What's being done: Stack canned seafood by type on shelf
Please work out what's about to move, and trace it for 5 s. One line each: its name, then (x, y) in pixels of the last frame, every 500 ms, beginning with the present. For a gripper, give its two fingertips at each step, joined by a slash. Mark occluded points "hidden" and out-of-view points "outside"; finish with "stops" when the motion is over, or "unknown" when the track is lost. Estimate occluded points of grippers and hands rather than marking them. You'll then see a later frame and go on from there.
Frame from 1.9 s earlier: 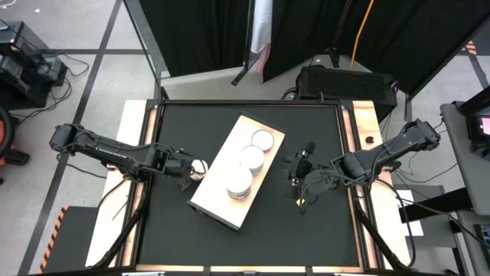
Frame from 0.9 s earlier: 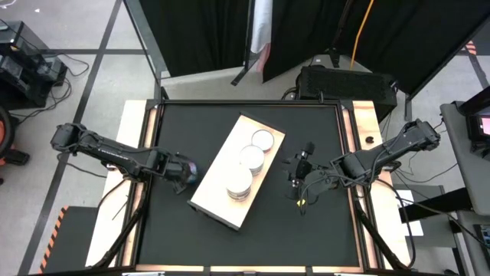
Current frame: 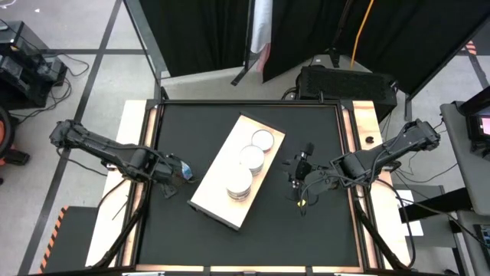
seafood can with blue and pink label: (184, 171) (184, 172) hidden hidden hidden hidden hidden hidden (181, 160) (183, 141) (195, 136)
left gripper: (196, 181)/(198, 167) (189, 183)/(194, 169) (185, 184)/(193, 171) (185, 183)/(194, 171) (186, 182)/(194, 171) (186, 181)/(192, 171) (186, 178)/(189, 169) (184, 173)/(187, 164) (181, 169)/(185, 159) (173, 145)/(177, 131) (185, 137)/(186, 123)
right gripper: (282, 173)/(282, 163) (281, 174)/(281, 164) (279, 175)/(279, 167) (278, 177)/(277, 169) (277, 177)/(276, 170) (276, 177)/(276, 170) (276, 177)/(276, 170) (276, 177)/(276, 170) (276, 177)/(276, 170) (273, 180)/(273, 172) (236, 180)/(240, 172)

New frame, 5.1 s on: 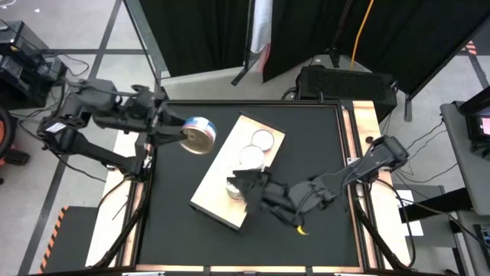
seafood can with blue and pink label: (198, 136) (199, 147) (201, 159) (201, 159) (202, 158) (225, 161) (253, 164) (280, 195) (334, 170) (296, 166) (243, 159)
left gripper: (188, 136)/(189, 123) (191, 145)/(192, 134) (194, 154)/(196, 145) (195, 155)/(197, 145) (196, 154)/(197, 144) (174, 143)/(179, 128) (147, 130)/(155, 110) (166, 154)/(171, 136) (172, 172)/(181, 154) (181, 171)/(187, 152) (181, 173)/(187, 153)
right gripper: (227, 179)/(232, 172) (215, 178)/(223, 166) (204, 176)/(213, 160) (204, 172)/(212, 162) (205, 170)/(211, 163) (227, 172)/(232, 172) (255, 176)/(258, 182) (289, 205)/(286, 214) (350, 176)/(341, 191) (306, 173)/(300, 186) (247, 166)/(248, 176)

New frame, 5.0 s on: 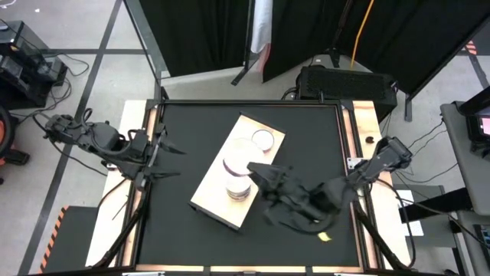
seafood can with blue and pink label: (243, 159) (243, 177) (248, 180) (241, 177) (239, 176) (237, 176) (236, 176) (236, 176) stops
right gripper: (247, 166)/(248, 176) (247, 185)/(250, 192) (252, 182)/(254, 192) (245, 177)/(249, 188) (242, 176)/(247, 187) (240, 177)/(246, 188) (239, 176)/(245, 187) (238, 174)/(245, 187) (240, 171)/(247, 187) (239, 174)/(246, 191) (238, 178)/(244, 196)

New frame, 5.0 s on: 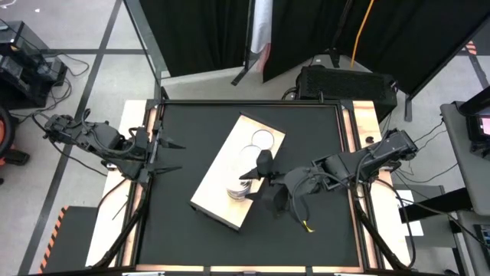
left gripper: (183, 167)/(186, 148) (183, 167)/(187, 148) (181, 164)/(183, 146) (182, 148)/(182, 141) (189, 146)/(189, 145) (200, 155)/(200, 153) (202, 161)/(202, 159) (202, 161)/(202, 159) (201, 160)/(201, 159) (196, 161)/(196, 159) (192, 162)/(192, 160)
right gripper: (238, 178)/(244, 196) (242, 174)/(247, 195) (289, 184)/(287, 207) (312, 173)/(311, 184) (321, 168)/(321, 170) (315, 173)/(315, 175) (304, 176)/(304, 178) (300, 175)/(300, 177) (299, 175)/(299, 176) (301, 175)/(301, 176) (307, 172)/(307, 173)

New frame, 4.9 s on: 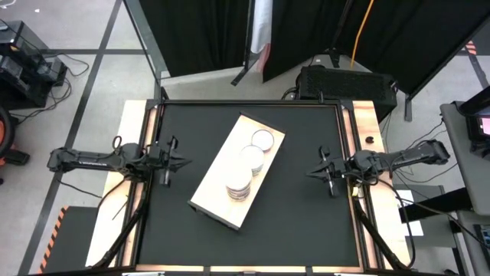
right gripper: (305, 173)/(305, 175) (313, 166)/(313, 168) (311, 166)/(311, 168) (308, 168)/(308, 170) stops

